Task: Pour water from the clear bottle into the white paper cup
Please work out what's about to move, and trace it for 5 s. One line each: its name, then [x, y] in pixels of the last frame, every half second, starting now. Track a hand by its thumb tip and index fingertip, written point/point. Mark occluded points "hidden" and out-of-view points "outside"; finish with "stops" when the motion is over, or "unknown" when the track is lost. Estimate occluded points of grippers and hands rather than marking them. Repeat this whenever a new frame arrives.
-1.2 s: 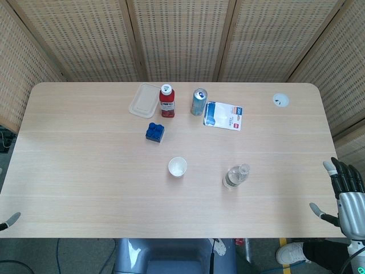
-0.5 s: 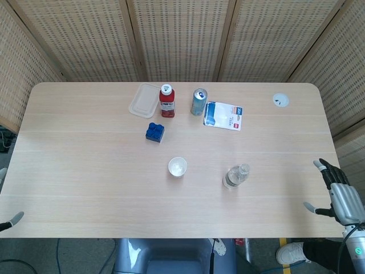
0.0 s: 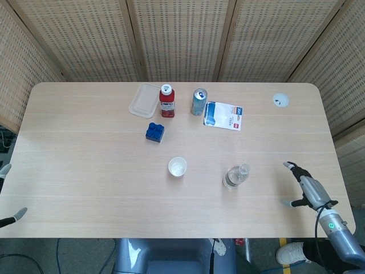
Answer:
clear plastic water bottle: [236, 176] [236, 176] [236, 176] [235, 175] [234, 171] [233, 165] [229, 160] [226, 157] [220, 158] [217, 159] [214, 158]
left robot hand: [26, 208]/[10, 165] [25, 206]/[9, 163] [25, 205]/[9, 161] [25, 204]/[9, 160] [25, 203]/[9, 160] [25, 203]/[8, 160] [25, 203]/[7, 159] stops
right robot hand: [282, 202]/[284, 163] [252, 196]/[253, 160] [233, 192]/[234, 157] [226, 186]/[226, 158] [225, 181]/[226, 158] [226, 176]/[228, 154] [231, 169]/[228, 147] [226, 165]/[224, 144] [218, 166]/[216, 146] [214, 166]/[212, 146] [210, 165]/[208, 146]

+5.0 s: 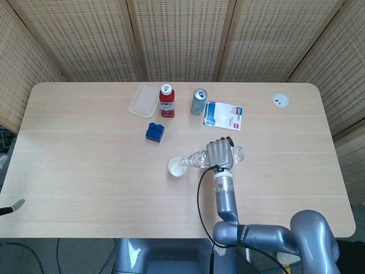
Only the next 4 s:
clear plastic water bottle: [214, 158] [214, 156] [214, 156] [212, 153] [216, 155] [217, 160] [215, 164] [215, 167] [220, 167]
left robot hand: [24, 200]/[7, 156] [24, 200]/[7, 156] [24, 200]/[7, 156] [26, 200]/[9, 157] [29, 202]/[14, 158] [31, 203]/[18, 160] stops
right robot hand: [210, 165]/[208, 146] [210, 164]/[208, 145] [212, 164]/[209, 144] [211, 164]/[211, 141] [207, 166]/[212, 144] [207, 171]/[214, 151] [206, 174]/[211, 151] [208, 178]/[209, 142] [224, 176]/[224, 140]

